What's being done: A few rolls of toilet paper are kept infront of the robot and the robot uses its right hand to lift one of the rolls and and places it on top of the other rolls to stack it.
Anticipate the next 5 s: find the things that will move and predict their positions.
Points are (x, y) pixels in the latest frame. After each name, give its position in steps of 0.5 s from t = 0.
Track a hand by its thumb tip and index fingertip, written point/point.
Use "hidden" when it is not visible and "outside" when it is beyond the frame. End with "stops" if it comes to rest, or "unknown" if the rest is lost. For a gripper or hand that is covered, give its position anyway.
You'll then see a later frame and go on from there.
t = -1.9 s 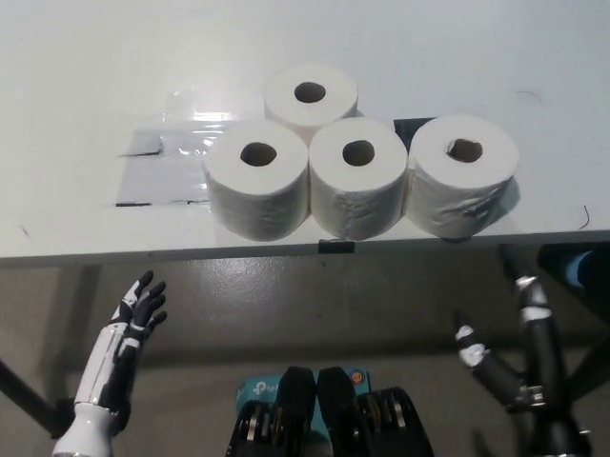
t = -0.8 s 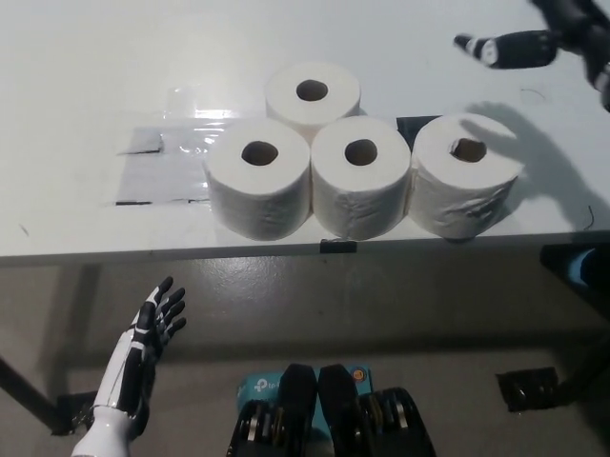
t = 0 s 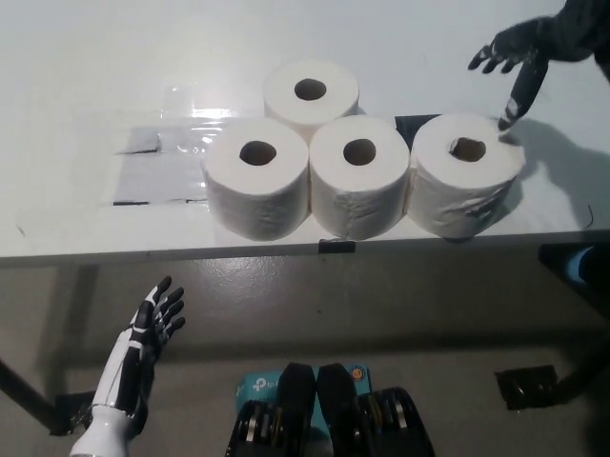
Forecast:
left robot hand: (147, 303)/(169, 278) (139, 296)/(164, 267) (138, 294)/(163, 264) (138, 292)/(163, 263) (138, 290)/(164, 260) (138, 288)/(164, 258) (138, 286)/(164, 256) (137, 286)/(163, 255) (137, 285)/(163, 255) (136, 283)/(162, 252) (135, 280)/(162, 248)
right robot hand: (501, 128)/(469, 68) (501, 95)/(463, 37) (493, 122)/(454, 64) (487, 141)/(446, 81) (484, 136)/(447, 73) (478, 131)/(444, 64) (461, 139)/(429, 69) (460, 150)/(431, 81) (458, 157)/(429, 93) (456, 161)/(427, 108) (446, 157)/(434, 113)

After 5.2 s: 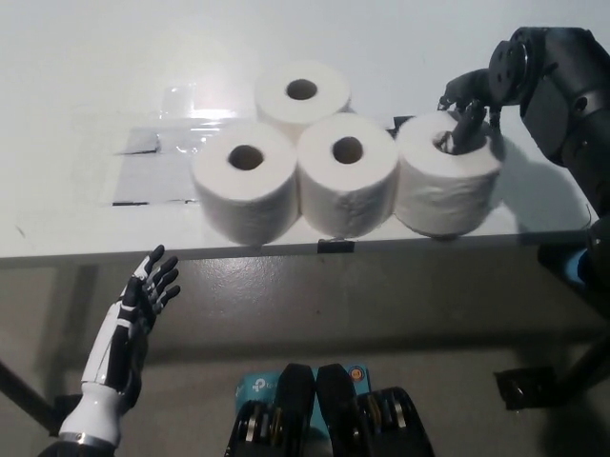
wrinkled white toilet paper roll: (447, 173) (435, 163) (437, 154) (464, 111) (448, 38) (418, 0) (350, 0) (315, 17) (303, 72) (296, 98) (300, 95)
white toilet paper roll: (247, 183) (232, 189) stops
white toilet paper roll: (347, 175) (333, 176) stops
white toilet paper roll: (302, 115) (289, 113) (289, 113) (289, 113) (289, 113) (289, 113) (289, 113) (289, 113) (289, 113) hidden hidden
right robot hand: (439, 152)/(438, 112) (430, 143)/(444, 103) (433, 137)/(443, 96) (472, 99)/(491, 49) (460, 24)/(481, 0) (432, 0)/(450, 0) (365, 0)/(377, 0) (327, 11)/(334, 0) (307, 61)/(312, 5) (298, 86)/(299, 24) (303, 84)/(295, 21)

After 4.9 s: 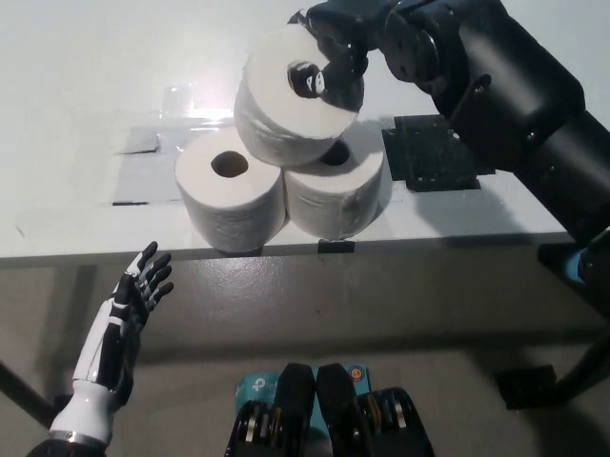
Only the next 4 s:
left robot hand: (127, 275)/(155, 243) (127, 275)/(155, 243) (131, 276)/(156, 243) (138, 272)/(159, 240) (138, 263)/(163, 232) (140, 246)/(167, 217) (138, 270)/(163, 242) (134, 320)/(160, 293) (133, 324)/(158, 296)
right robot hand: (299, 83)/(291, 21) (311, 82)/(301, 14) (307, 59)/(296, 1) (322, 44)/(327, 0) (381, 62)/(419, 0) (411, 181)/(465, 67) (412, 344)/(464, 237) (430, 402)/(481, 321) (424, 402)/(476, 319)

